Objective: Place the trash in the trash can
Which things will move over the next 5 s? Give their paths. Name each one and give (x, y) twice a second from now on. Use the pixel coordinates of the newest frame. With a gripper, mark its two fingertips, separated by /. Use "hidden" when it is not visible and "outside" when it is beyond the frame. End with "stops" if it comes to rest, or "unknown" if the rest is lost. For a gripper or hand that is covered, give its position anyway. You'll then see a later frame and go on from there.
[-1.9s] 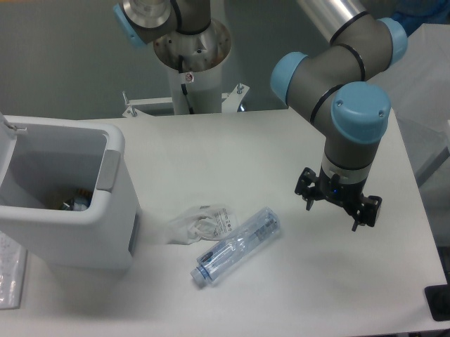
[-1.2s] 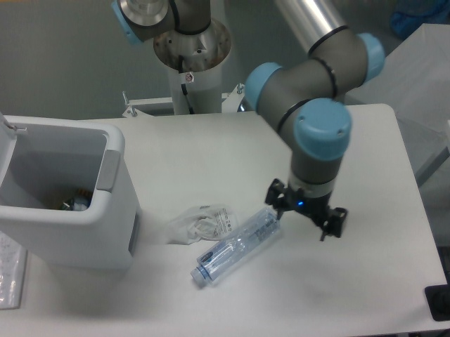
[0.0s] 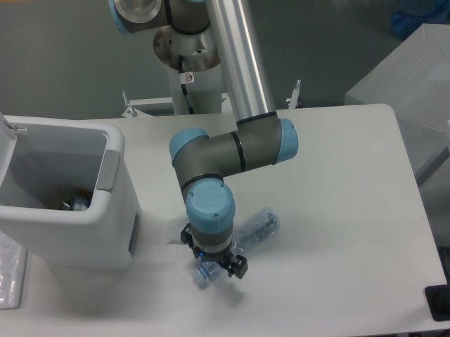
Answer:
clear plastic bottle: (237, 246) (237, 246) (238, 244) (240, 254) (216, 267) (174, 234) (129, 193) (91, 154) (56, 141) (47, 157) (56, 195)
gripper: (230, 272)/(198, 251) (229, 276)/(198, 257) (222, 275)/(207, 266) (232, 284)/(215, 275) (227, 293)/(203, 282) (191, 267)/(164, 247) (122, 209)/(97, 178) (85, 155)/(61, 120) (37, 143)/(17, 109) (24, 162)/(6, 129) (48, 193)/(24, 148)

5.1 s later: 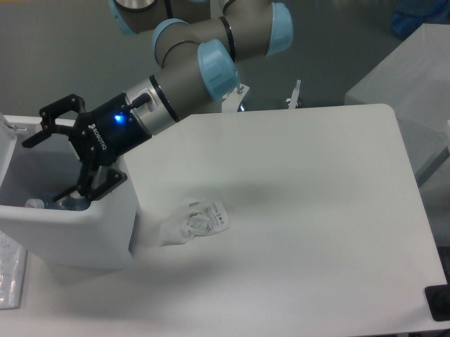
clear plastic bottle: (59, 205) (50, 194) stops
crumpled white plastic wrapper: (195, 223) (195, 223) (195, 223) (195, 223) (195, 223) (194, 224) (190, 225) (191, 232) (193, 235) (194, 237) (196, 238)
gripper: (56, 198)/(28, 149) (157, 201)/(116, 155) (267, 248)/(216, 210) (293, 279)/(248, 255) (245, 269)/(207, 249) (218, 242)/(186, 220) (209, 224)/(181, 202) (195, 216)/(195, 216) (201, 220)/(201, 220) (212, 232)/(212, 232) (202, 223)/(202, 223)

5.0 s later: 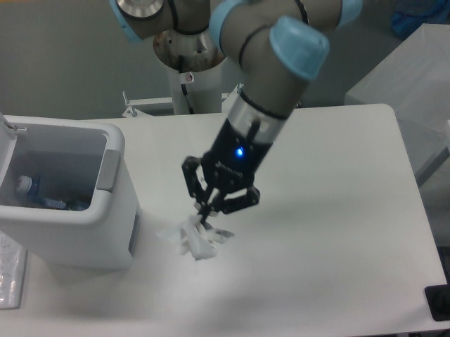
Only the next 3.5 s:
crumpled white plastic wrapper: (196, 238) (125, 193) (69, 154) (77, 176) (85, 199) (87, 204) stops
gripper: (202, 223)/(202, 223) (139, 181)/(139, 181) (80, 144)/(79, 144) (77, 161)/(35, 121) (115, 164)/(69, 127) (217, 181)/(168, 155) (277, 175)/(228, 158) (347, 191)/(304, 176)

